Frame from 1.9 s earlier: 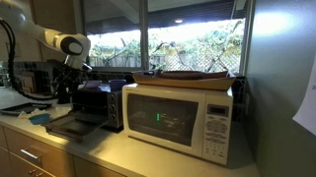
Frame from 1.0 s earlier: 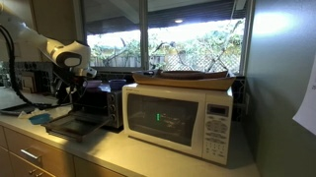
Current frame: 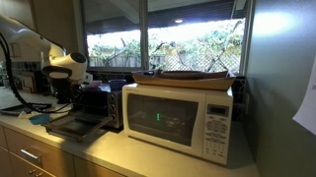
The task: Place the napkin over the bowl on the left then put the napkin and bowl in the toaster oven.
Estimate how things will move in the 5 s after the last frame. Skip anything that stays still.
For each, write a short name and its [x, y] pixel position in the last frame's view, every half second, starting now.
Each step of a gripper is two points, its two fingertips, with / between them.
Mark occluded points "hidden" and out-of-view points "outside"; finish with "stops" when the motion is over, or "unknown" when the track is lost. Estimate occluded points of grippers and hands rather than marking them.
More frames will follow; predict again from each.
white paper napkin: [77, 88] [77, 88] [77, 87] [75, 86] [73, 84] [73, 81] [73, 79] [75, 77] [78, 75] [83, 73] [88, 73]
gripper: [75, 98]/[69, 91] [73, 95]/[72, 94] [71, 94]/[71, 94] [70, 89]/[70, 89] [70, 81]/[70, 81] [72, 76]/[71, 76] [73, 70]/[73, 70] [74, 66]/[74, 66] [78, 63]/[78, 63] [84, 60]/[84, 60] [88, 60]/[88, 60]

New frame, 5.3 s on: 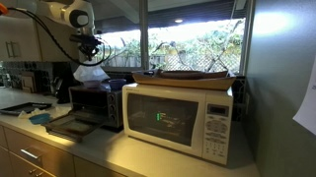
white paper napkin: [90, 74] [91, 78] [91, 82] [91, 83] [92, 84] stops
gripper: [92, 61]/[92, 61] [91, 70]/[91, 70] [91, 76]/[91, 76] [96, 77]/[95, 77] [97, 79]/[96, 79] [99, 79]/[94, 77] [94, 77]/[87, 72] [94, 79]/[88, 74] [98, 82]/[92, 77] [101, 85]/[95, 81] [99, 85]/[93, 81]

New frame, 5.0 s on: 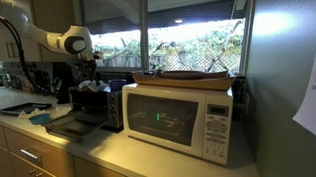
white paper napkin: [92, 86] [92, 86] [90, 83] [87, 81] [75, 88] [67, 94] [71, 97] [75, 100] [78, 102] [80, 102] [83, 103]
gripper: [99, 85]/[93, 81] [98, 86]/[95, 84] [97, 84]/[96, 83] [92, 80]/[92, 80] [80, 87]/[79, 87] [70, 95]/[70, 95] [72, 100]/[72, 100] [80, 101]/[80, 101] [82, 104]/[81, 104] [83, 105]/[83, 105] [86, 103]/[86, 103]

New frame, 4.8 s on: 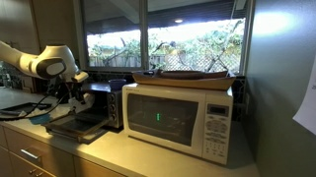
white paper napkin: [81, 103] [85, 103] [88, 103] [90, 103] stops
gripper: [84, 104]/[84, 104] [88, 103]/[88, 103] [91, 103]/[91, 103] [93, 103]/[93, 102] [93, 104]/[93, 102] [92, 107]/[91, 102] [91, 109]/[90, 101] [92, 101]/[89, 94] [86, 101]/[79, 96] [86, 104]/[76, 100] [89, 105]/[80, 101]

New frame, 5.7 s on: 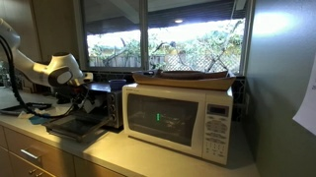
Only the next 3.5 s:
gripper: [94, 104]/[84, 100] [96, 103]/[87, 99] [97, 103]/[88, 99] [98, 102]/[88, 99] [97, 101]/[87, 99] [96, 100]/[86, 98] [95, 98]/[85, 96] [86, 93]/[74, 91]

